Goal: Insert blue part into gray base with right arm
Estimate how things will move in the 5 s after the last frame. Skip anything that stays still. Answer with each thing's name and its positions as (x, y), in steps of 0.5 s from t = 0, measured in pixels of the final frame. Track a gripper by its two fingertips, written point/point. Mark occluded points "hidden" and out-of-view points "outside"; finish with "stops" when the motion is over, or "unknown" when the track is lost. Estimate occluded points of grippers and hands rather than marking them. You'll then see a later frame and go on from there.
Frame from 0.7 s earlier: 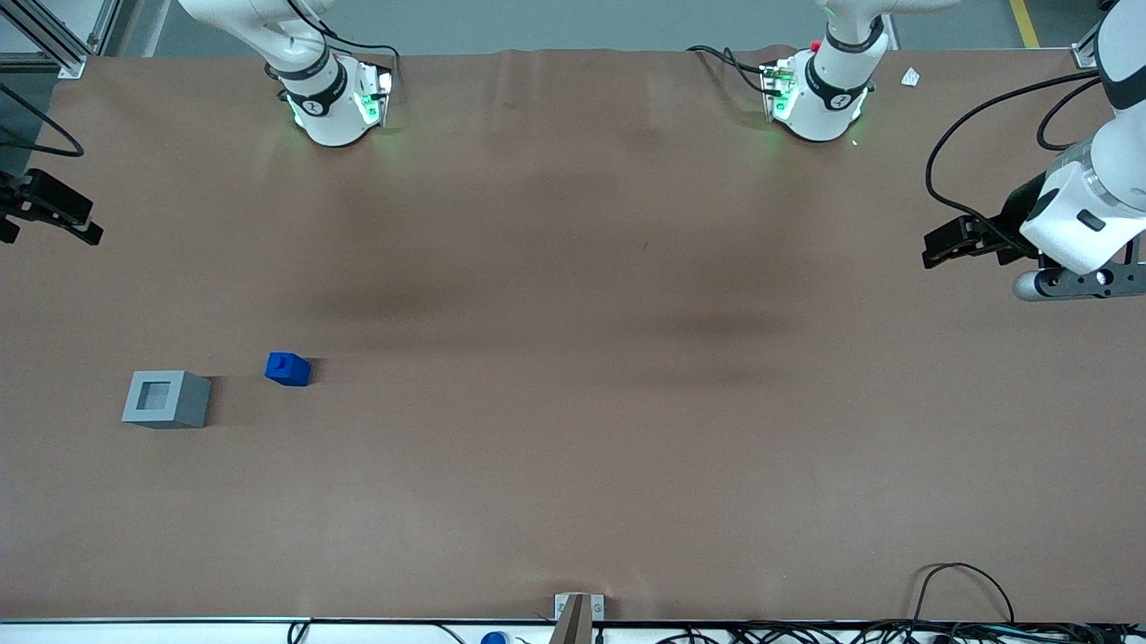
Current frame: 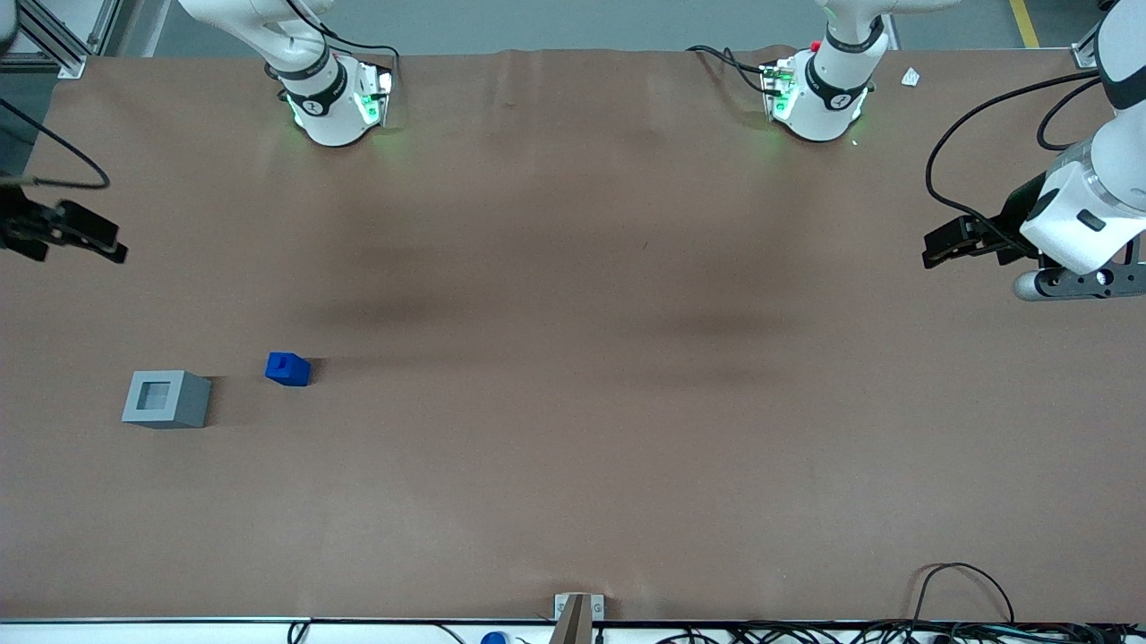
blue block part: (288, 368) (288, 368) (288, 368) (288, 368) (288, 368) (286, 370) (258, 378) (197, 392) (163, 394) (142, 391) (143, 389)
gripper: (50, 255)/(122, 256) (152, 337)/(207, 338) (211, 367)/(257, 369) (246, 375)/(285, 376) (256, 370)/(292, 371) (266, 369)/(293, 369) (253, 379)/(279, 381) (170, 391)/(197, 395) (137, 395)/(164, 398) (115, 390)/(142, 393) (118, 388)/(145, 389)

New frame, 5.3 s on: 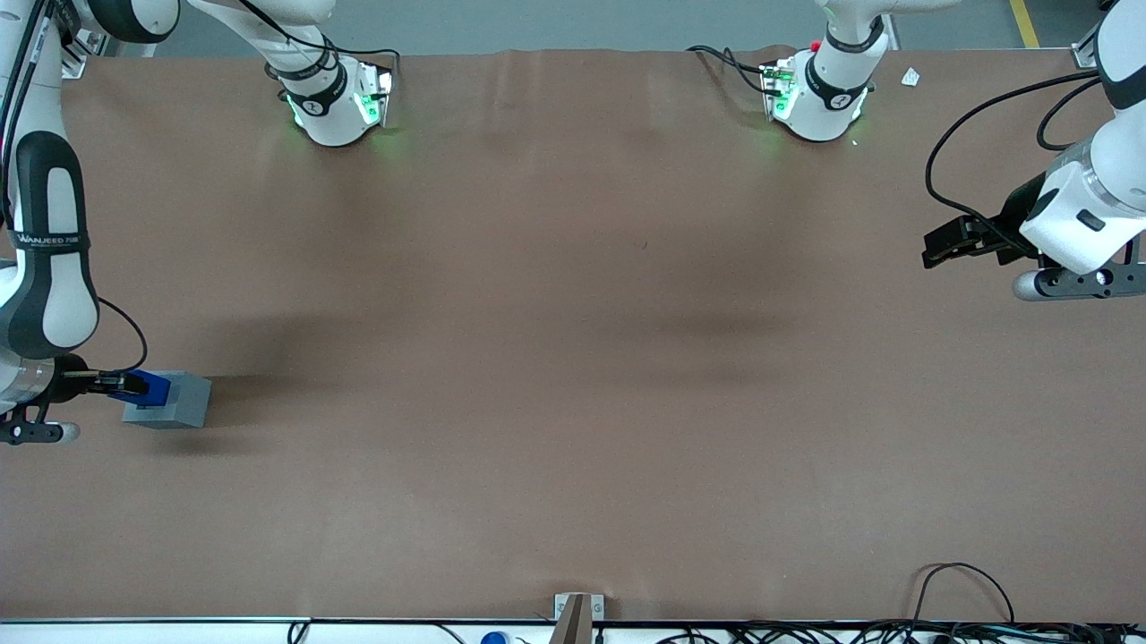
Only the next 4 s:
gripper: (119, 389)/(146, 389) (121, 385)/(148, 386) (123, 383)/(150, 383) (120, 395)/(148, 394) (122, 398)/(153, 397) (79, 408)/(134, 407) (41, 371)/(108, 367) (56, 300)/(121, 302) (61, 226)/(131, 228)

